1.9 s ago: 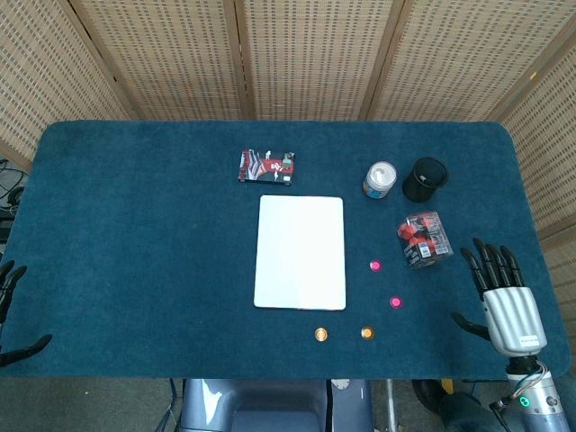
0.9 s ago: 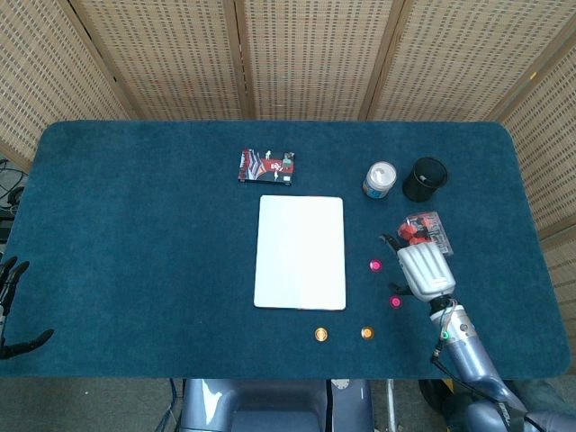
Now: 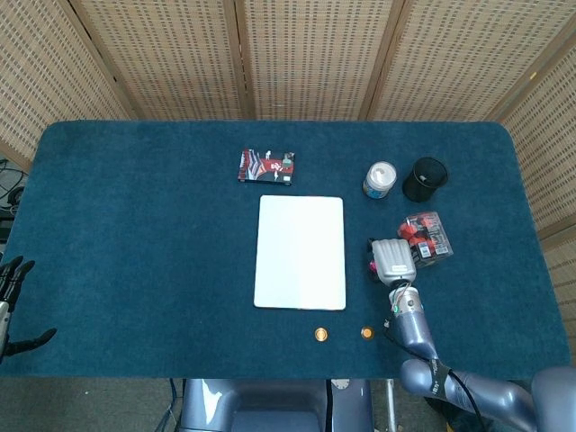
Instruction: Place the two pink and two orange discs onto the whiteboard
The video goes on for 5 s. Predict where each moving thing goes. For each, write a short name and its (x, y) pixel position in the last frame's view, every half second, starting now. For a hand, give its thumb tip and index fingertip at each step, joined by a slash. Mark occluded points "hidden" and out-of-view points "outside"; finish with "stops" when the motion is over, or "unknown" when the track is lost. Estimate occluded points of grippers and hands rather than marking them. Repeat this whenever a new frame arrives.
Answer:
pink disc: (375, 266) (375, 266) (375, 266) (375, 266) (364, 262) (297, 257) (287, 273) stops
left robot hand: (56, 329)/(34, 262) (57, 329)/(36, 262) (58, 329)/(38, 261) (59, 329)/(38, 261) (59, 329)/(39, 261) (56, 330)/(35, 261) (56, 332)/(36, 263) (60, 335)/(42, 265) (63, 335)/(45, 266) stops
right robot hand: (371, 271)/(369, 251) (373, 271)/(373, 256) (374, 271)/(374, 258) (374, 271)/(374, 259) (365, 267)/(365, 255) (300, 265)/(298, 250) (300, 282)/(293, 245) (361, 303)/(356, 274) (389, 310)/(384, 287) (393, 308)/(391, 291) (395, 308)/(394, 294)

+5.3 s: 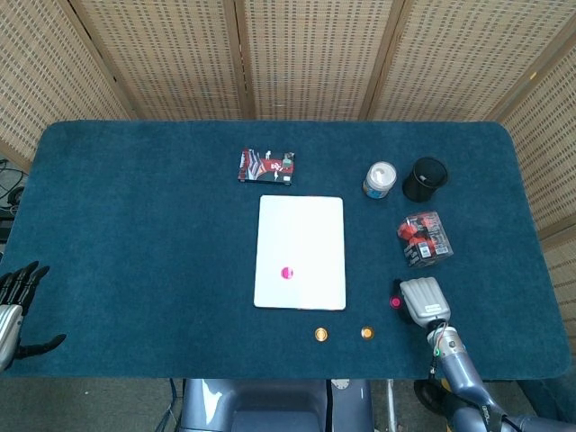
pink disc: (395, 301) (392, 304) (378, 296) (354, 282) (331, 270) (324, 268) stops
right robot hand: (395, 308)/(395, 295) (394, 310)/(392, 297) (381, 303)/(379, 288) (357, 289)/(356, 274) (333, 277)/(332, 259) (334, 281)/(331, 258) (354, 304)/(350, 280) (369, 336)/(363, 315) (365, 339)/(358, 320) (366, 339)/(361, 323) (366, 340)/(363, 326)

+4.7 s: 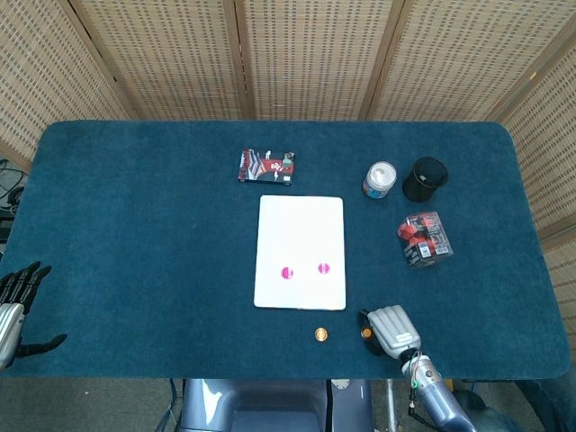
orange disc: (367, 333) (367, 334) (362, 328) (343, 303) (328, 291) (327, 290) hidden (327, 291) stops
right robot hand: (366, 339)/(362, 325) (366, 340)/(364, 327) (362, 335)/(360, 322) (342, 312)/(339, 296) (328, 300)/(324, 284) (327, 298)/(322, 281) (329, 312)/(317, 288) (316, 334)/(303, 316) (313, 340)/(300, 325) (322, 341)/(312, 324) (323, 341)/(315, 326)

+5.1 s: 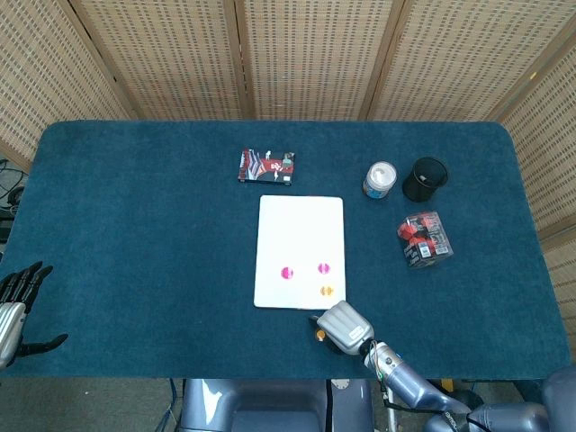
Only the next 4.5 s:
orange disc: (321, 335) (323, 337) (323, 334) (313, 315) (300, 295) (297, 292) (295, 294) stops
right robot hand: (323, 341)/(315, 327) (325, 343)/(319, 330) (325, 339)/(320, 327) (314, 321)/(310, 307) (303, 303)/(299, 287) (301, 300)/(295, 285) (299, 301)/(294, 287) (298, 301)/(292, 287) (296, 307)/(282, 274) (302, 294)/(288, 257)

